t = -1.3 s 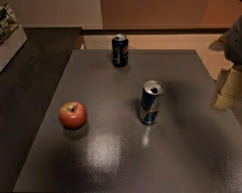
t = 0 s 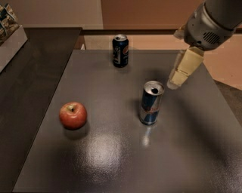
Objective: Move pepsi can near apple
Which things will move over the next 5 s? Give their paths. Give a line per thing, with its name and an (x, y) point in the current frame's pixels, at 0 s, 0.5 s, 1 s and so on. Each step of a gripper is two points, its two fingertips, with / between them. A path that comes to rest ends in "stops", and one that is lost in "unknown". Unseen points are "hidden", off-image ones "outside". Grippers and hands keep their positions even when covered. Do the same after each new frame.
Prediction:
robot gripper: (172, 86)/(175, 35) (152, 70)/(162, 24) (138, 62)/(153, 22) (129, 58)/(146, 24) (122, 57)/(138, 28) (118, 58)/(131, 33) (113, 58)/(123, 38) (114, 54)/(119, 42) (114, 52)/(117, 43) (113, 51)/(118, 41) (116, 57)/(120, 43)

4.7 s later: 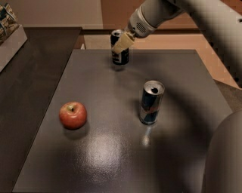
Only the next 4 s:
blue pepsi can: (120, 47) (122, 55) (124, 64) (117, 75) (108, 84) (103, 89) (102, 91) stops
robot gripper: (113, 51)/(118, 40) (117, 61)/(122, 44) (122, 70)/(125, 48) (116, 83)/(117, 59) (107, 92)/(107, 67) (102, 96)/(102, 71) (103, 101)/(99, 70) (107, 106)/(97, 67) (110, 112)/(96, 64)

